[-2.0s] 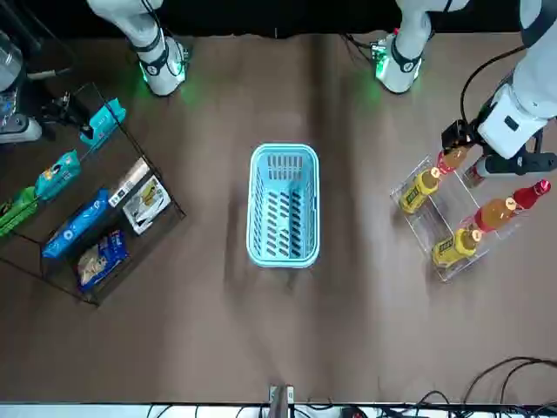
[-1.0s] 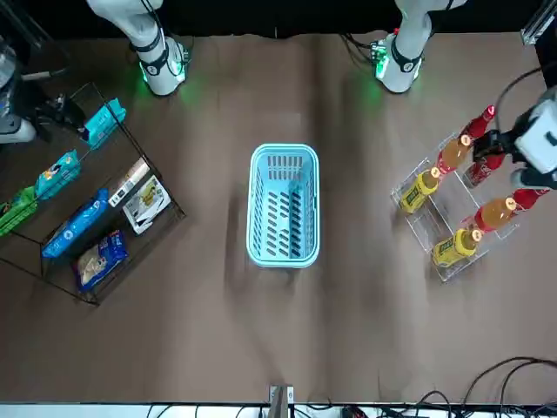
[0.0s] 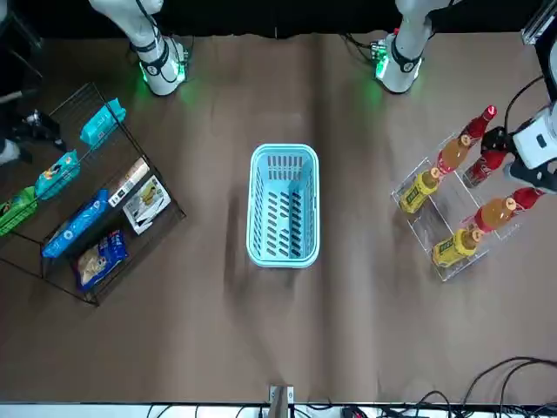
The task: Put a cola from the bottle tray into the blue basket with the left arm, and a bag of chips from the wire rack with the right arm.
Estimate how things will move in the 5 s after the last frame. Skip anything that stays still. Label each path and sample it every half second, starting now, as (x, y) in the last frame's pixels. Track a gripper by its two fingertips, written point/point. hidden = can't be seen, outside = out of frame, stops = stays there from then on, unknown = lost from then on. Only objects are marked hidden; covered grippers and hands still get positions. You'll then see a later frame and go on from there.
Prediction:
red cola bottle: (486, 165) (486, 165) (486, 165) (486, 165) (486, 165) (485, 165) (485, 164) (484, 163) (508, 148) (493, 131) (419, 144)
teal chip bag: (57, 175) (57, 175) (57, 175) (58, 178) (58, 179) (56, 181) (54, 178) (45, 156) (92, 147) (163, 158) (234, 192)
left gripper: (64, 149)/(30, 161) (73, 154)/(39, 172) (73, 156)/(44, 177) (76, 160)/(47, 180) (75, 164)/(52, 178) (69, 167)/(57, 176) (67, 164)/(55, 173) (58, 139)/(46, 149) (108, 129)/(94, 139) (181, 140)/(167, 150) (253, 178)/(241, 184)
right gripper: (483, 144)/(500, 163) (486, 140)/(507, 160) (488, 138)/(508, 157) (491, 139)/(509, 155) (496, 142)/(507, 152) (498, 143)/(506, 150) (497, 142)/(506, 150) (497, 140)/(506, 148) (524, 124)/(533, 132) (510, 101)/(521, 108) (429, 120)/(438, 126)

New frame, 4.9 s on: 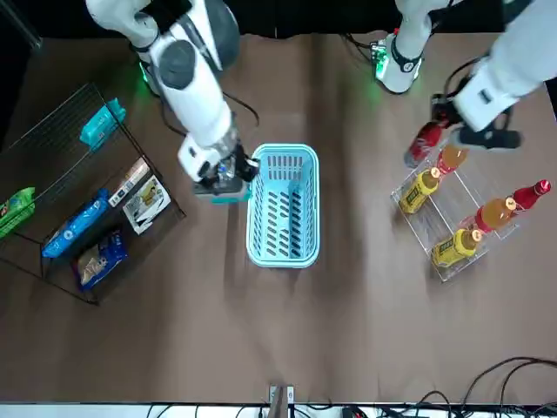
red cola bottle: (425, 143) (379, 149) (345, 157) (312, 166) (302, 167) hidden hidden hidden (279, 175) stops
teal chip bag: (230, 191) (258, 198) (273, 212) (287, 226) (290, 229) (292, 223) stops
blue plastic basket: (283, 206) (283, 206) (283, 206) (283, 206) (283, 206) (286, 199) stops
left gripper: (250, 177)/(238, 183) (277, 186)/(264, 192) (235, 190)/(215, 195) (189, 193)/(159, 197) (118, 167)/(84, 172) (94, 159)/(56, 167) (104, 151)/(68, 159) (100, 139)/(64, 147) stops
right gripper: (436, 118)/(446, 125) (382, 128)/(392, 133) (347, 140)/(356, 145) (312, 153)/(321, 158) (297, 159)/(305, 166) (292, 165)/(299, 173) (289, 172)/(295, 181) (290, 177)/(293, 186) (295, 178)/(291, 189) (308, 178)/(299, 194) (360, 169)/(361, 185)

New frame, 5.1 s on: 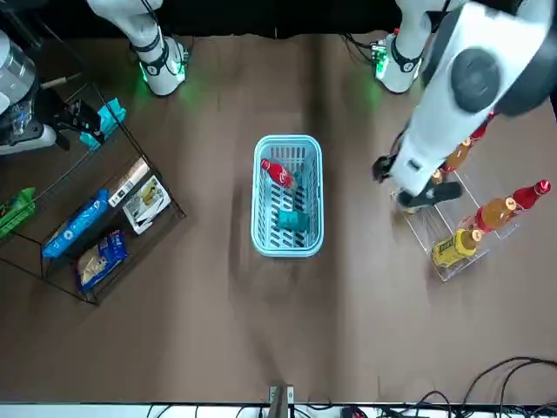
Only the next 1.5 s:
right gripper: (377, 166)/(381, 182) (408, 166)/(422, 180) (429, 156)/(446, 168) (450, 144)/(469, 155)

